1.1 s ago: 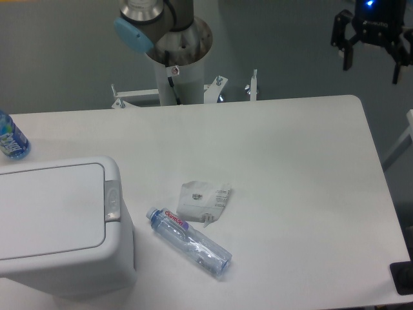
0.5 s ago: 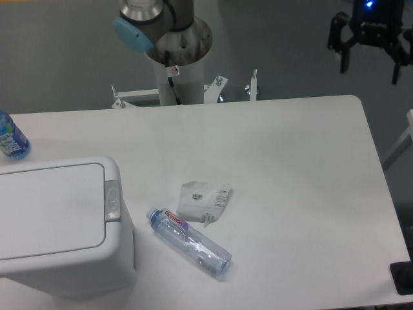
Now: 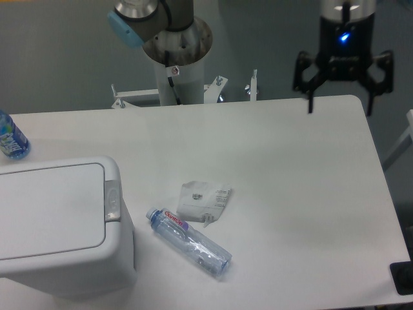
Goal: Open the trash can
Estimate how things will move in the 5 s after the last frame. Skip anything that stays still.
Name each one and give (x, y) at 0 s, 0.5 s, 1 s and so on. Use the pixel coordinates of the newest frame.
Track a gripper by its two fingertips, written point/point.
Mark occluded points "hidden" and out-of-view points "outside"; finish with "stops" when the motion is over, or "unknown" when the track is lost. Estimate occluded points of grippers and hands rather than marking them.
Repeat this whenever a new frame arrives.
white trash can lid: (50, 211) (50, 211) (50, 211) (50, 211) (50, 211) (50, 211) (50, 211) (50, 211) (23, 213) (2, 214) (2, 214)
gripper: (368, 112)/(314, 111) (285, 158)/(234, 154) (225, 188)/(175, 185) (193, 206)/(143, 203) (180, 207)/(131, 204) (172, 207)/(122, 204) (169, 208)/(119, 205) (168, 209)/(119, 205) (169, 210)/(119, 207) (170, 211)/(118, 206) (249, 188)/(195, 194)

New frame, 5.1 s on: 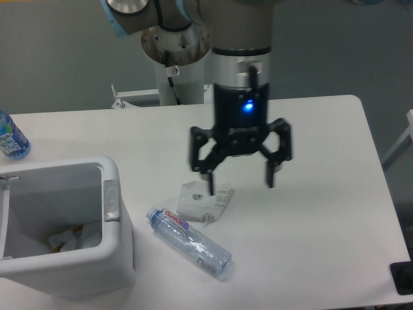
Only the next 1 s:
gripper: (269, 183)/(215, 191) (325, 164)/(271, 168) (328, 143)/(281, 138)

